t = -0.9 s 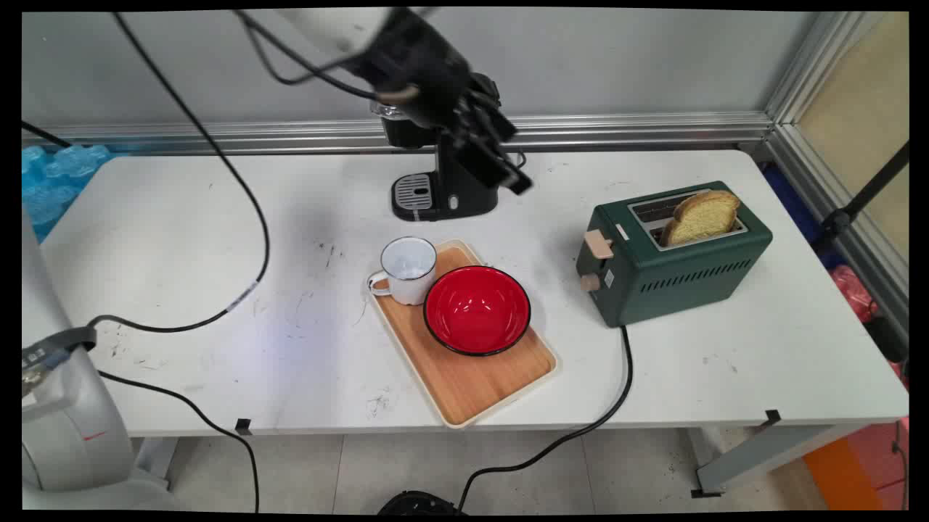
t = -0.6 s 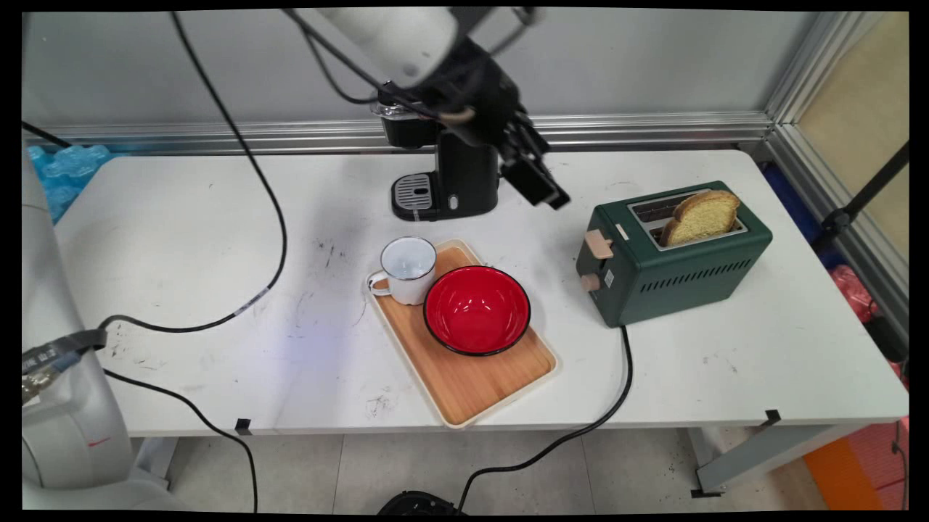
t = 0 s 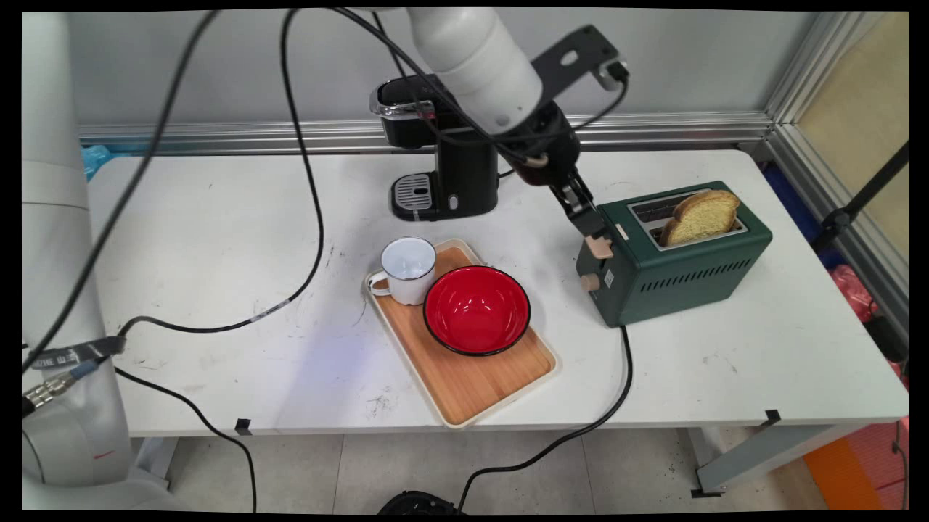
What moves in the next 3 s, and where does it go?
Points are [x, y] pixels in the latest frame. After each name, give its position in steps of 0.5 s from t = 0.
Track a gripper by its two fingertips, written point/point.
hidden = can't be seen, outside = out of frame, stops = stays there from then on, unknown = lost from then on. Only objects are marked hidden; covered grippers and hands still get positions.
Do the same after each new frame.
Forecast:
slice of bread: [700, 223] [700, 224] [698, 229] [696, 237] stops
beige toaster lever: [598, 244] [598, 245] [597, 249] [595, 257] [592, 261] stops
black robot gripper: [601, 232]/[589, 232] [602, 234]/[595, 231] [604, 244]/[597, 241] [602, 252]/[595, 249] [601, 256]/[594, 253] stops

